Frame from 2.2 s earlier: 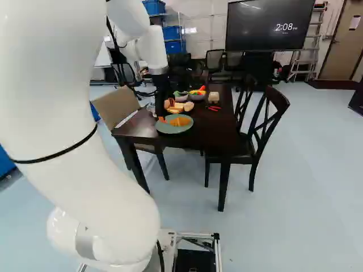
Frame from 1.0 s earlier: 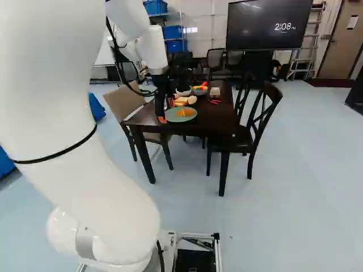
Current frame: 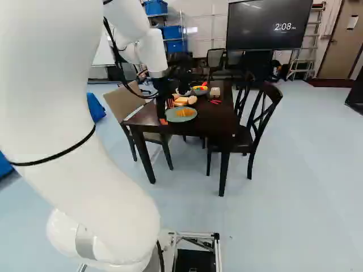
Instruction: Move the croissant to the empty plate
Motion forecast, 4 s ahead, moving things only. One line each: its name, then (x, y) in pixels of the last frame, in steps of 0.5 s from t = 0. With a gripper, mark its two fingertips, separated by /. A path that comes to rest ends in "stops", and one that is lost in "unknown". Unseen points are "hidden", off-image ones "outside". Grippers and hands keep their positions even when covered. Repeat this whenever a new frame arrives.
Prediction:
black robot gripper with orange fingertips: (164, 124)/(171, 108) (167, 126)/(170, 108) (171, 129)/(168, 109) (172, 130)/(166, 111) (172, 132)/(162, 113) (170, 133)/(157, 117) (168, 135)/(151, 120) (165, 137)/(146, 123) (161, 140)/(141, 126)

